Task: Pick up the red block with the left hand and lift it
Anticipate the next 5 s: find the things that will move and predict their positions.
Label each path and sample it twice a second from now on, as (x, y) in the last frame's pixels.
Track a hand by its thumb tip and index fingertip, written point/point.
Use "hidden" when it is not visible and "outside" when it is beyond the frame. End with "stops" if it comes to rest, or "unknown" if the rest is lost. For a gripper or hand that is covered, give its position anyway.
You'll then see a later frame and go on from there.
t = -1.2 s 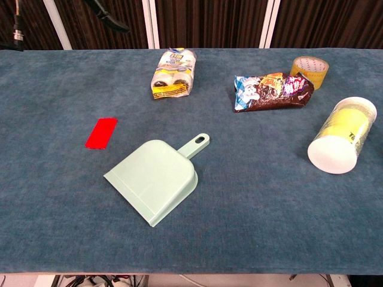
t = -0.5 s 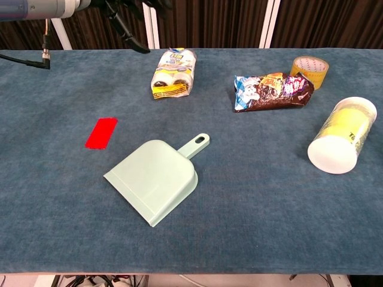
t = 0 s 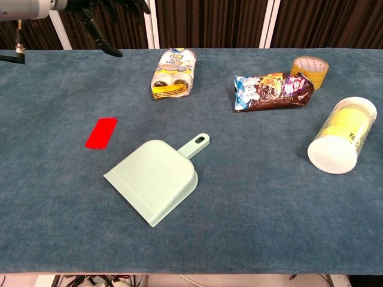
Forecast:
red tape strip: (102, 133) (102, 133) (102, 133) (102, 133) (102, 133) (102, 133) (102, 133) (101, 133) (101, 133) (95, 133) (60, 100)
black five-fingered robot hand: (121, 55)/(149, 13) (77, 72)/(100, 50) (80, 109)/(96, 102) (100, 117)/(113, 110) (108, 119)/(117, 113) (110, 122)/(117, 117) (112, 124)/(116, 120) (111, 121)/(114, 120) (108, 115)/(110, 118) (84, 112)/(86, 113) (56, 71)/(60, 72)

